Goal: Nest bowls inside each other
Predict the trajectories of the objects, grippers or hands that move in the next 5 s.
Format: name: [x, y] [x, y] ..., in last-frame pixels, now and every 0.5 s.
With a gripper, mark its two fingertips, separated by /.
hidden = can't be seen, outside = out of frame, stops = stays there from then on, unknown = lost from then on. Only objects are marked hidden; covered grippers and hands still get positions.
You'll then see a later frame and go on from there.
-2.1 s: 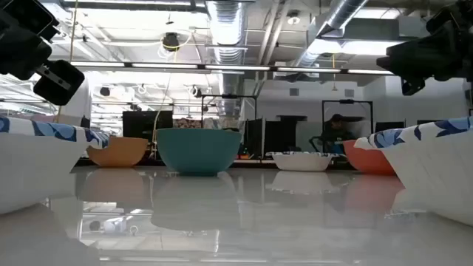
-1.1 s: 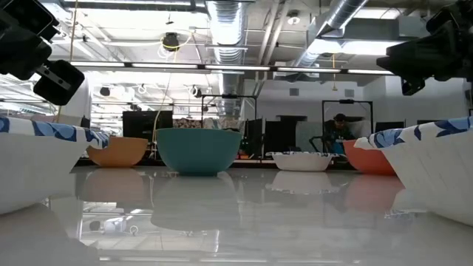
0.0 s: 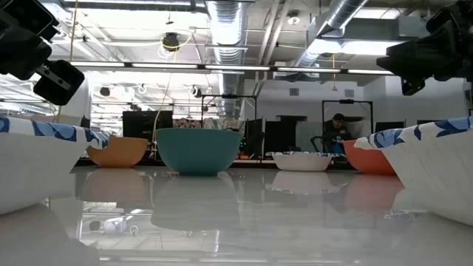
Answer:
robot's left gripper: [31, 37]/[31, 37] [53, 48]/[53, 48] [113, 41]/[113, 41] [111, 44]/[111, 40] [111, 26]/[110, 22] outside outside outside outside stops
robot's right gripper: [383, 76]/[374, 84] [383, 76]/[374, 84] [383, 76]/[374, 84] [385, 30]/[376, 47] [382, 21]/[375, 37] [373, 4]/[372, 19] [380, 41]/[386, 53] [426, 95]/[438, 96] [435, 113]/[439, 111] [449, 135]/[451, 134] [443, 144]/[447, 142]

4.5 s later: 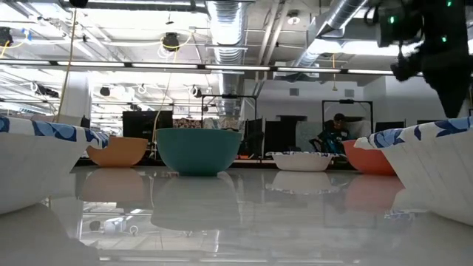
white paper bowl with blue floral rim: hidden hidden hidden hidden hidden [358, 53] [422, 6] [444, 12] [452, 50] [451, 65] [454, 93]
robot's right gripper: [449, 135]/[451, 134] [443, 144]/[447, 142] [445, 159]/[449, 153] [458, 158]/[458, 158] [419, 131]/[419, 131] [352, 70]/[352, 70] [464, 25]/[463, 25] outside outside outside outside/[461, 153]

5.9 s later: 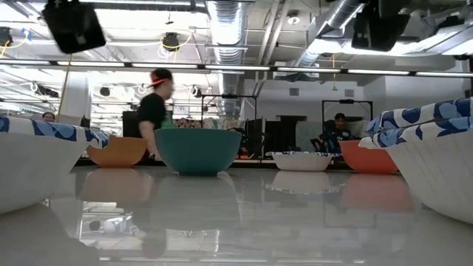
white paper bowl with blue floral rim: [13, 163] [13, 163] [18, 150] [29, 119] [40, 102] [45, 138] [49, 160] [49, 160] [65, 158] [148, 129] [244, 49]
robot's left gripper: [81, 30]/outside [61, 63]/[35, 20] [59, 69]/[36, 28] [31, 101]/[3, 55] outside [45, 139]/[39, 114] [80, 120]/[81, 111] [68, 157]/[58, 153] [74, 160]/[73, 159] [155, 103]/[155, 103] [207, 46]/[207, 46]
robot's right gripper: [382, 44]/[372, 72] [379, 52]/[371, 77] [385, 52]/[374, 77] [393, 57]/[380, 80] [406, 54]/[388, 78] [400, 57]/[381, 78] [390, 58]/[373, 79] [389, 58]/[372, 78] [391, 58]/[374, 79] [394, 30]/[383, 54] [360, 29]/[366, 45]

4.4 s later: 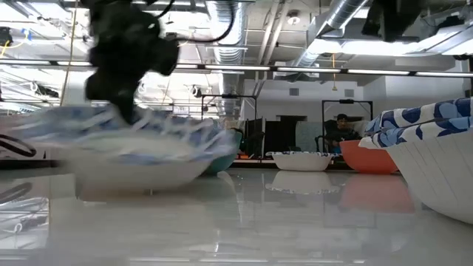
white paper bowl with blue floral rim: [124, 149] [241, 50] [258, 46] [274, 41] [291, 37] [326, 45] [384, 0] [447, 41] [452, 71] [457, 102] [460, 120]
robot's left gripper: [134, 122]/[134, 122] [205, 46]/[206, 45] [231, 39]/[231, 39] [238, 41]/[238, 41] [245, 34]/[245, 33] [241, 33]/[255, 12] [212, 2]/outside [190, 12]/outside [190, 18]/[200, 1] [190, 18]/[199, 2] [214, 31]/[223, 19]
robot's right gripper: [401, 36]/[386, 60] [368, 32]/[374, 49] [330, 30]/[334, 44] [313, 45]/[319, 56] [312, 67]/[313, 67] [338, 77]/[338, 77] [411, 44]/[411, 44] outside outside outside [410, 72]/[405, 89]

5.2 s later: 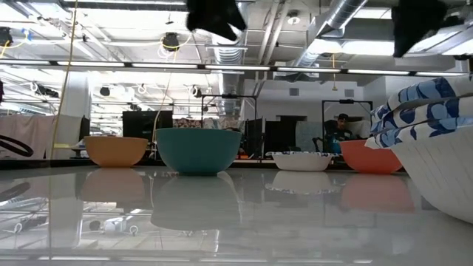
robot's left gripper: [240, 41]/[248, 32] [284, 87]/[292, 90] [285, 111]/[290, 118] [284, 113]/[290, 119] [258, 43]/[263, 41] outside outside outside outside stops
robot's right gripper: [397, 59]/[396, 75] [383, 27]/[384, 47] [386, 29]/[387, 48] [372, 55]/[377, 64] [328, 78]/[334, 80] [320, 120]/[331, 120] [319, 150]/[331, 150] [323, 163]/[335, 163] stops

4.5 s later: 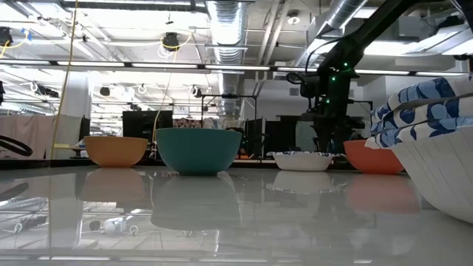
white paper bowl with blue floral rim: [303, 161] [305, 161] [307, 161] [309, 161] [300, 132] [290, 102] [325, 33] [394, 10] [435, 20] [452, 33] [453, 56]
robot's left gripper: outside outside outside outside outside outside [145, 1]/outside [146, 2]/outside [153, 10]/outside stops
robot's right gripper: [320, 160]/[333, 161] [323, 164]/[335, 164] [331, 170]/[338, 169] [333, 166]/[333, 166] [315, 130]/[315, 130] [309, 113]/[309, 113] [347, 59]/[347, 59] [442, 39]/[442, 40] outside outside outside

